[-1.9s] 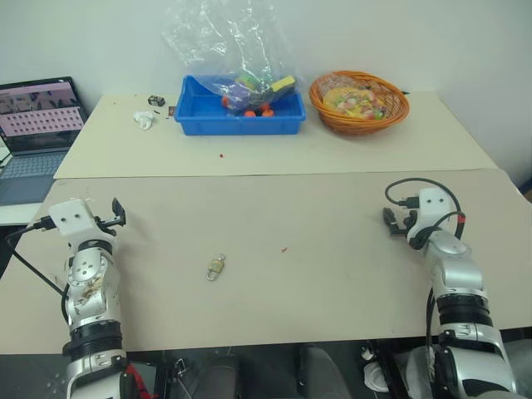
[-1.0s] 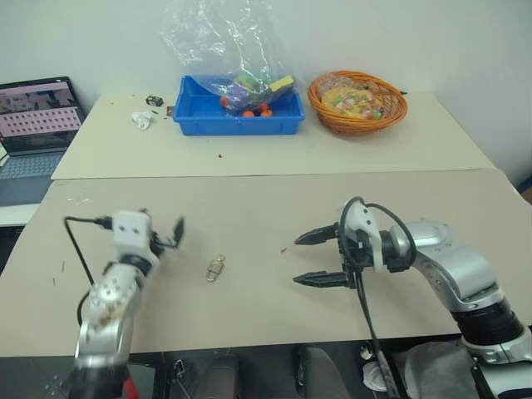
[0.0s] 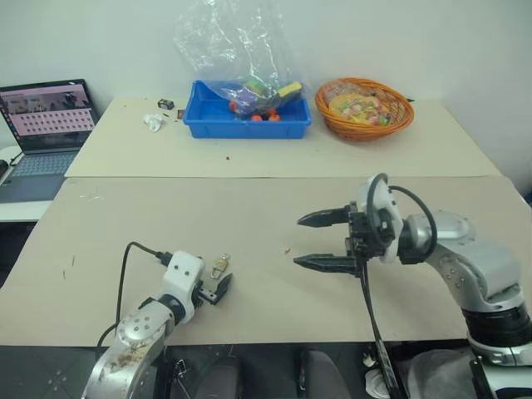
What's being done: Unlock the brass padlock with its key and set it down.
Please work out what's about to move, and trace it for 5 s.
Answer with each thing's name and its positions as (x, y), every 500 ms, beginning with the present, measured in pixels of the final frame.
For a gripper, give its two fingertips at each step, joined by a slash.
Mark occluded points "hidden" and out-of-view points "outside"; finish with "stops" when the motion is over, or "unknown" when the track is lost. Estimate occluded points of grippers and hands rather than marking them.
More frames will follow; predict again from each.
brass padlock: (219, 268) (217, 267) (214, 254) (232, 220) (244, 213) (246, 214) stops
small metal key: (226, 257) (225, 258) (223, 246) (245, 218) (258, 213) (261, 215) stops
left gripper: (232, 273)/(200, 258) (225, 269)/(211, 264) (220, 256)/(212, 252) (234, 225)/(232, 214) (245, 219)/(244, 206) (248, 221)/(246, 208) stops
right gripper: (293, 260)/(297, 222) (292, 256)/(297, 218) (290, 251)/(297, 214) (277, 213)/(294, 194) (266, 219)/(280, 204) (263, 219)/(267, 216) (263, 219)/(266, 217) (263, 221)/(265, 218) (261, 221)/(265, 218) stops

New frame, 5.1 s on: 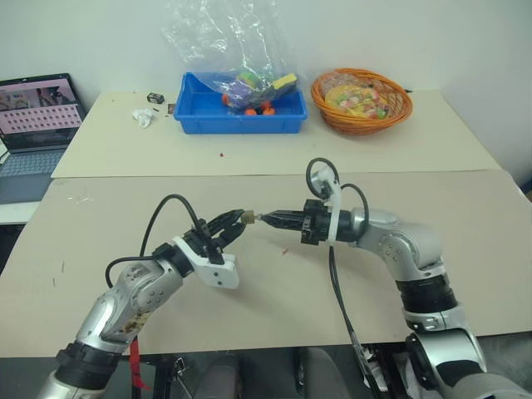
brass padlock: (244, 218) (240, 216) (243, 217) (245, 218) (245, 218) (244, 217) (240, 218) (245, 219) (251, 222) (257, 225) (255, 220)
right gripper: (259, 218)/(262, 216) (258, 216)/(259, 214) (258, 217)/(260, 216) (256, 216)/(261, 214) (244, 219)/(251, 214) (247, 219)/(249, 215) (244, 219)/(247, 217) (250, 219)/(252, 216) (256, 222)/(259, 219) (262, 225)/(265, 222) (260, 219)/(262, 217)

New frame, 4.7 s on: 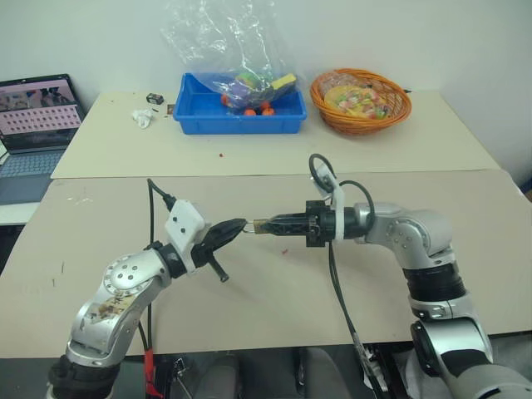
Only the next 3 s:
brass padlock: (256, 227) (254, 215) (259, 204) (284, 246) (292, 261) stops
left gripper: (246, 223)/(246, 220) (246, 222)/(246, 219) (244, 227)/(244, 224) (246, 237)/(246, 234) (250, 244)/(249, 241) (255, 254)/(255, 252) (260, 259)/(259, 257)
right gripper: (261, 227)/(263, 224) (259, 213)/(261, 211) (263, 201)/(266, 199) (287, 242)/(289, 243) (293, 255)/(296, 258) (290, 255)/(295, 260) (286, 254)/(294, 262)

